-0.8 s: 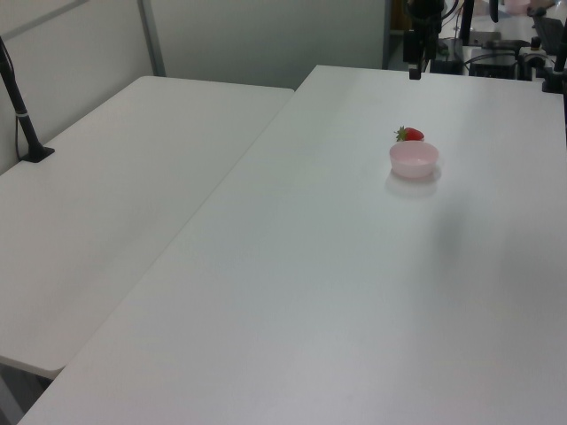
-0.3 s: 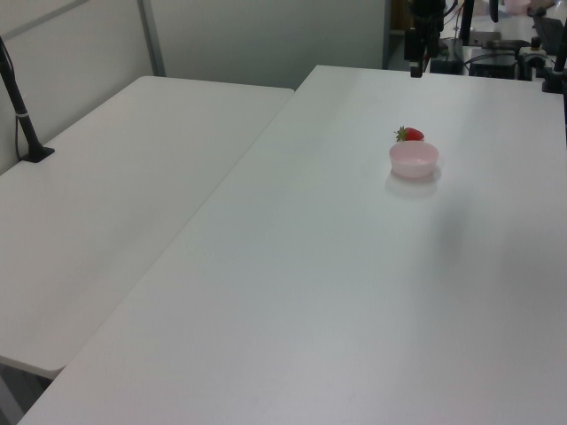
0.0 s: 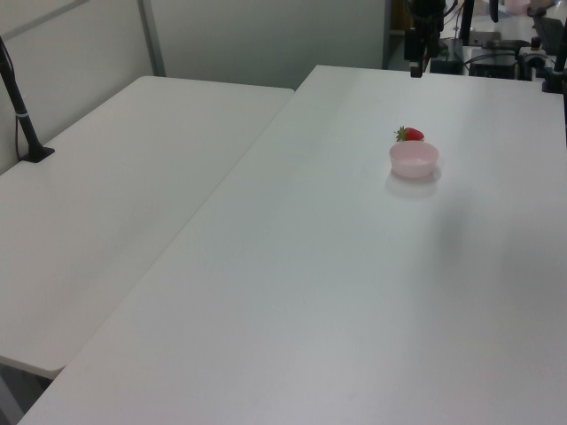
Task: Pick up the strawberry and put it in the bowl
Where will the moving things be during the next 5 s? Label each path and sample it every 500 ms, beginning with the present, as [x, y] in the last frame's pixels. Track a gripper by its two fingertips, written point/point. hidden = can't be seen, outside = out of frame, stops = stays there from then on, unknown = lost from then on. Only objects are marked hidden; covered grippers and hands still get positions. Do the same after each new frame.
gripper: [432, 59]/[418, 78] [432, 59]/[418, 77] [430, 55]/[416, 73] [433, 53]/[424, 70] [438, 61]/[433, 78] [432, 87]/[429, 103] [414, 116]/[412, 131] [410, 127]/[408, 138] [410, 134]/[409, 142] [409, 126]/[407, 134] [409, 116]/[408, 124]

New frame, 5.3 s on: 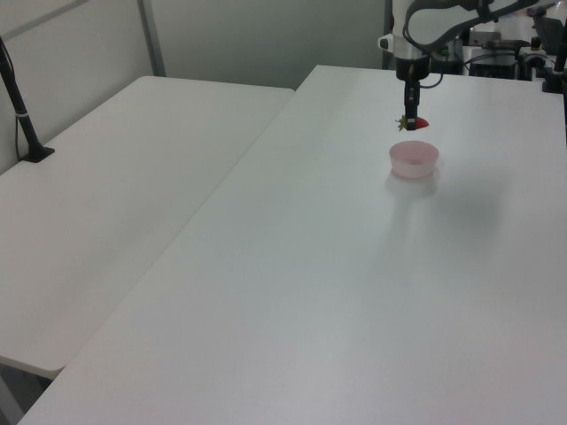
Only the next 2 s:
red strawberry: [414, 123] [415, 148] [416, 161] stops
gripper: [412, 122]/[412, 130] [416, 145]/[414, 154] [411, 142]/[408, 155] [410, 92]/[403, 109] [434, 50]/[421, 67]

